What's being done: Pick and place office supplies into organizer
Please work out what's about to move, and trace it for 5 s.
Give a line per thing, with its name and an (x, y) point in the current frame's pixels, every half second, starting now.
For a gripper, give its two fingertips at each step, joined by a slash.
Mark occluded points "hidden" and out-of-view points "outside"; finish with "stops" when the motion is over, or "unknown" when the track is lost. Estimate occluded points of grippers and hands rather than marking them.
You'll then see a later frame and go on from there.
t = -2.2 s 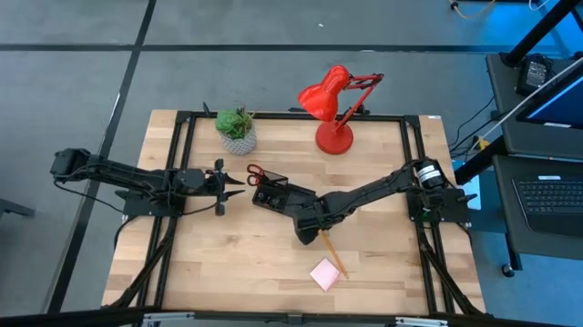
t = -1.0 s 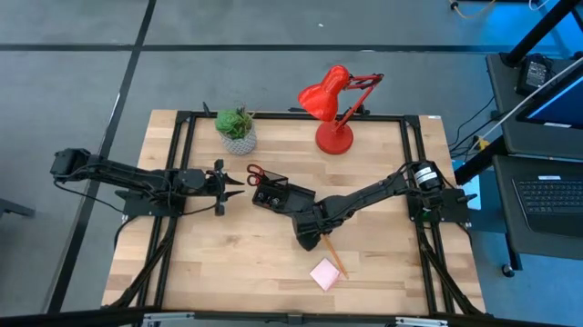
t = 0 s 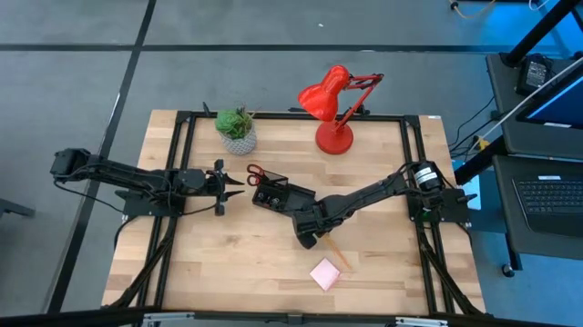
orange pencil: (336, 251) (339, 250) (339, 250) (339, 250) (340, 250) (338, 251) (336, 253) (336, 251) (327, 238) (294, 191) (279, 174)
robot's right gripper: (318, 231)/(319, 229) (318, 232)/(320, 231) (317, 234)/(321, 230) (319, 236)/(323, 232) (321, 234)/(322, 233) (319, 233)/(319, 233) (315, 234)/(315, 233) (317, 232)/(317, 232) (314, 219)/(314, 219) (281, 174)/(281, 173) (274, 150)/(274, 150)

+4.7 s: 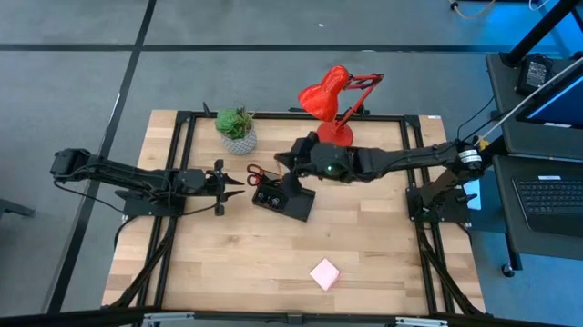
robot's right gripper: (275, 158)/(275, 157) (269, 151)/(270, 151) (265, 161)/(265, 161) (263, 167)/(263, 167) (263, 167)/(263, 167) (262, 169)/(264, 166) (260, 172)/(265, 165) (261, 183)/(266, 174) (275, 252)/(276, 242) (306, 280)/(309, 271) (314, 291)/(320, 283)

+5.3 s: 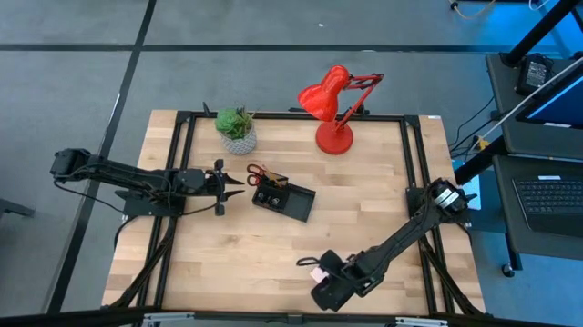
pink sticky note pad: (324, 274) (325, 275) (325, 275) (325, 275) (320, 268) hidden hidden (287, 251) (281, 251) (277, 252) (276, 252)
robot's left gripper: (245, 185)/(245, 190) (245, 185)/(245, 190) (245, 185)/(245, 190) (245, 185)/(245, 190) (245, 185)/(245, 191) (242, 213)/(240, 217) (237, 225)/(235, 228) (241, 229)/(239, 231) (252, 239)/(248, 239) (262, 249)/(258, 248) (265, 249)/(260, 249)
robot's right gripper: (325, 287)/(330, 282) (331, 284)/(331, 284) (331, 282)/(331, 282) (334, 284)/(334, 284) (332, 273)/(332, 273) (320, 254)/(320, 254) (306, 252)/(306, 252) (296, 254)/(296, 254) (292, 255)/(292, 255) (287, 254)/(287, 254) (286, 254)/(286, 254)

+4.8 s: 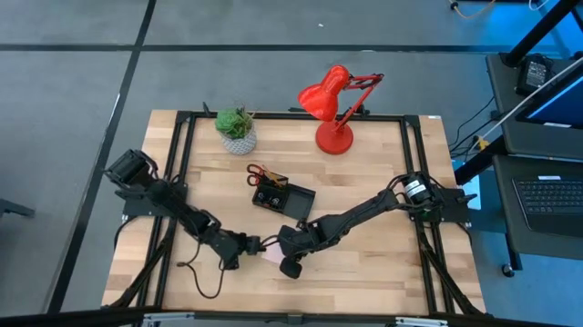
pink sticky note pad: (276, 252) (275, 252) (275, 252) (276, 252) (275, 251) (274, 250) (275, 250) (275, 247) (276, 238) (286, 219) (295, 208)
robot's left gripper: (266, 250)/(261, 249) (264, 251)/(259, 250) (266, 253)/(260, 253) (270, 249)/(265, 249) (272, 249)/(268, 249) (273, 247)/(269, 248) (270, 248)/(269, 248) (270, 244)/(270, 245) (271, 238)/(271, 238) (282, 222)/(282, 222) (293, 211)/(293, 212)
robot's right gripper: (286, 254)/(286, 254) (286, 254)/(286, 254) (284, 254)/(284, 254) (284, 254)/(284, 254) (282, 254)/(282, 254) (282, 254)/(282, 254) (281, 254)/(281, 254) (285, 261)/(286, 257) (295, 245)/(297, 241) (314, 237)/(315, 232) (345, 226)/(347, 222)

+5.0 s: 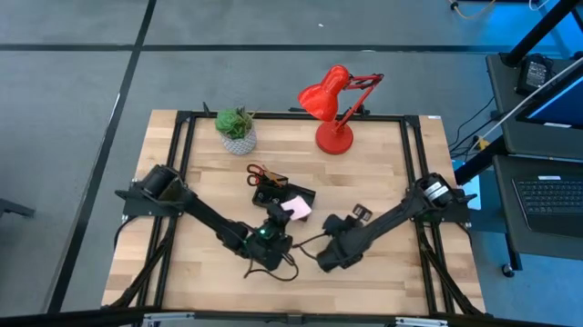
robot's left gripper: (293, 211)/(293, 212) (296, 207)/(296, 207) (295, 202)/(295, 202) (297, 205)/(297, 205) (297, 206)/(296, 208) (296, 208)/(295, 213) (293, 210)/(292, 218) (291, 213)/(289, 221) (284, 211)/(283, 220) (263, 208)/(261, 216) (248, 205)/(247, 214)
robot's right gripper: (345, 226)/(347, 222) (354, 233)/(357, 229) (356, 237)/(359, 233) (357, 236)/(360, 233) (357, 237)/(360, 233) (357, 237)/(360, 233) (357, 238)/(360, 234) (358, 239)/(361, 236) (341, 248)/(343, 243) (301, 255)/(303, 250) (286, 242)/(287, 237)

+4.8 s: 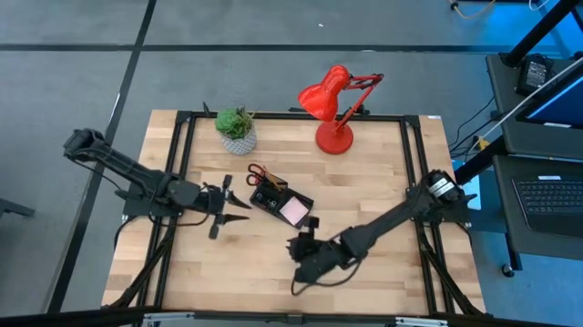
pink sticky note pad: (294, 211) (295, 205) (295, 200) (295, 196) stops
black desk organizer: (281, 201) (281, 197) (281, 192) (280, 190) stops
robot's left gripper: (252, 209)/(250, 217) (247, 202)/(246, 210) (247, 202)/(246, 210) (247, 198)/(247, 206) (247, 199)/(246, 207) (242, 162)/(244, 170) (226, 139)/(229, 145) (210, 134)/(214, 140) (217, 141)/(221, 146) (222, 145)/(226, 150) (222, 145)/(225, 150)
robot's right gripper: (287, 247)/(288, 242) (292, 239)/(293, 234) (295, 225)/(296, 221) (301, 211)/(302, 207) (315, 196)/(316, 192) (337, 185)/(339, 181) (354, 173)/(356, 169) (367, 169)/(369, 165) (374, 167)/(376, 163) stops

